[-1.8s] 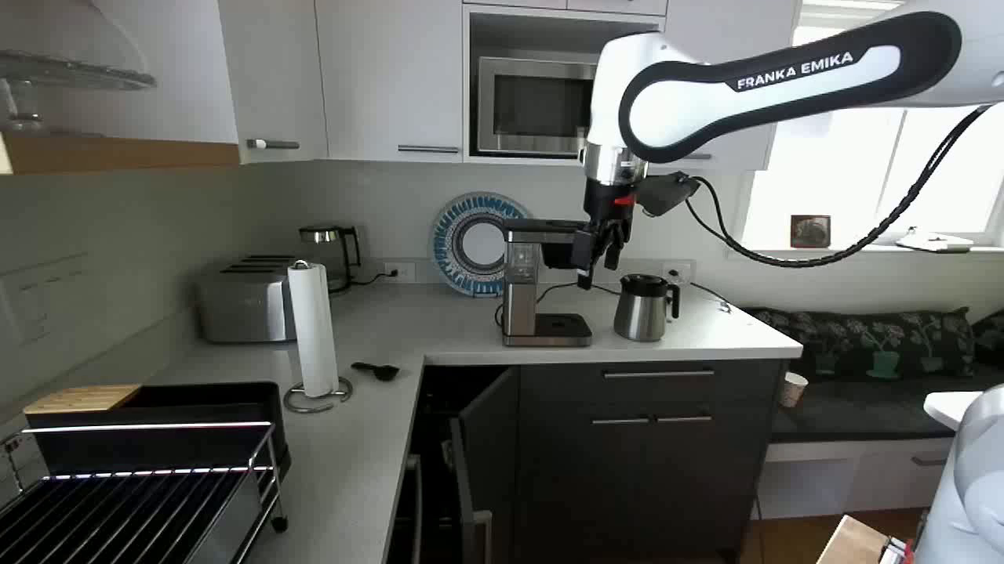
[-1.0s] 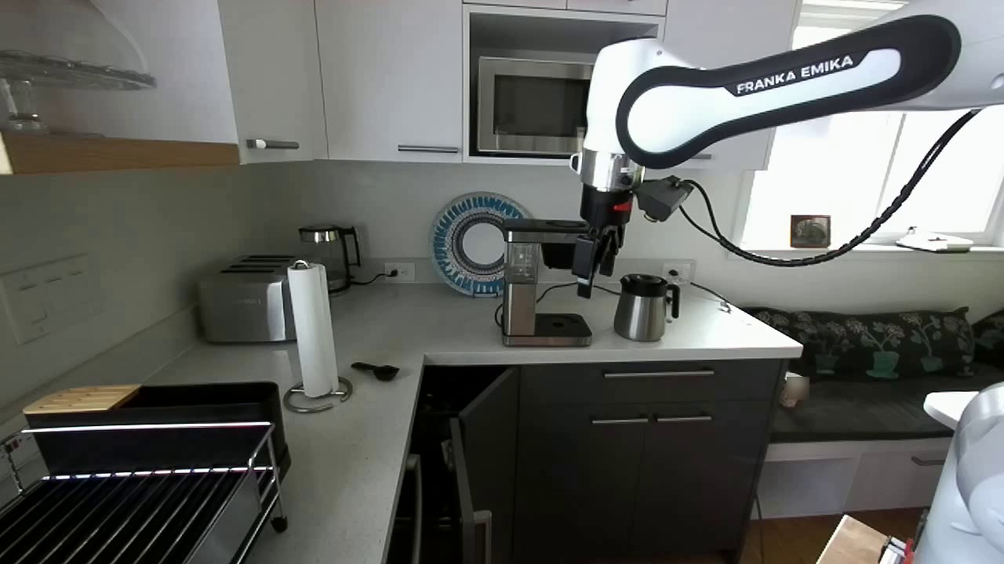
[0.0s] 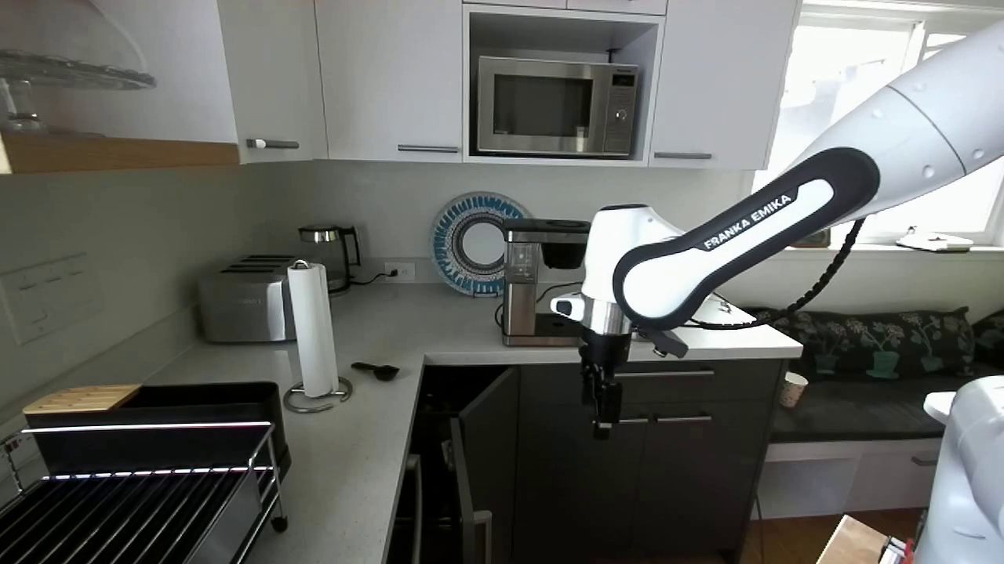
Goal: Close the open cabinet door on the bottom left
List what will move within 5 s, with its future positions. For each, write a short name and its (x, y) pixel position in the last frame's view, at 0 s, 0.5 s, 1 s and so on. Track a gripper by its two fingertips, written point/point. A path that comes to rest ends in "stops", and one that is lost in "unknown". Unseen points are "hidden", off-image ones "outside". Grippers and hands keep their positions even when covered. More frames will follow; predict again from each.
gripper: (588, 404)/(601, 436) (585, 397)/(598, 429) (571, 430)/(587, 462) (527, 473)/(541, 511) (507, 480)/(519, 521) (506, 479)/(519, 519) (498, 486)/(509, 526) (483, 491)/(493, 532) (477, 498)/(485, 531) (469, 516)/(473, 532) (472, 516)/(473, 525)

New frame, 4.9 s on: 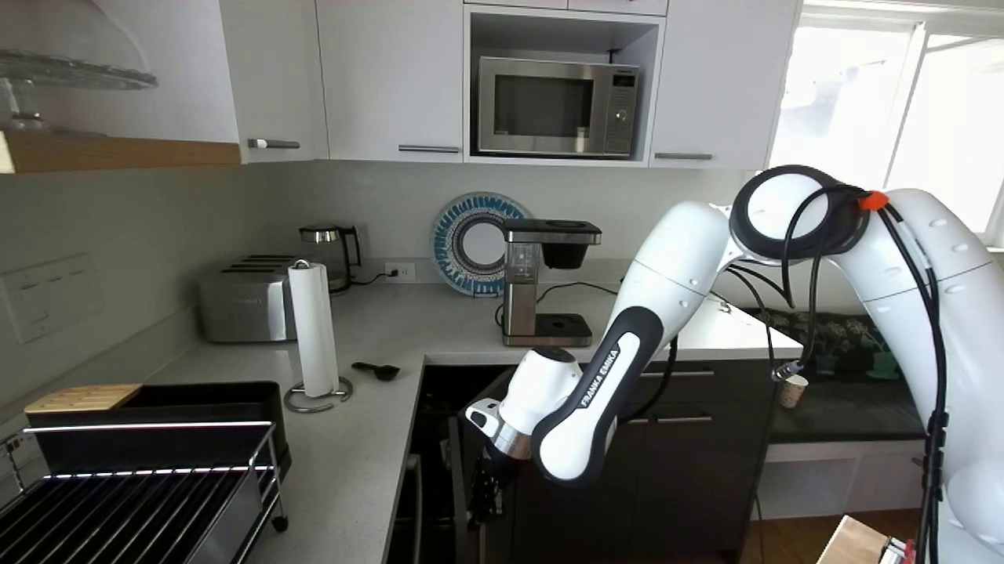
dark gray folding cabinet door: (482, 481) (481, 479) (480, 478) (478, 476) (477, 475) (476, 474) (473, 471) (470, 470) (466, 469) stops
gripper: (470, 518)/(472, 527) (475, 509)/(477, 517) (478, 498)/(480, 507) (475, 485)/(478, 493) (474, 486)/(478, 494) (471, 484)/(474, 491) (465, 463)/(468, 470) (449, 448)/(451, 454) (436, 438)/(438, 445) (424, 435)/(424, 442) (412, 435)/(412, 442)

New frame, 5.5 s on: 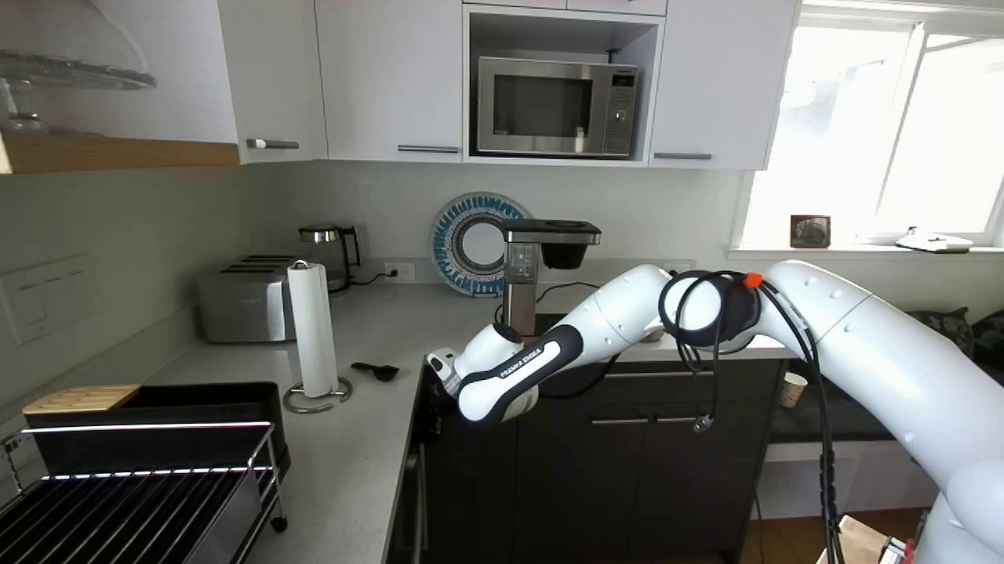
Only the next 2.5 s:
gripper: (413, 425)/(413, 443) (415, 412)/(416, 443) (443, 383)/(437, 412) (485, 370)/(468, 395) (547, 386)/(521, 407) (574, 390)/(547, 410)

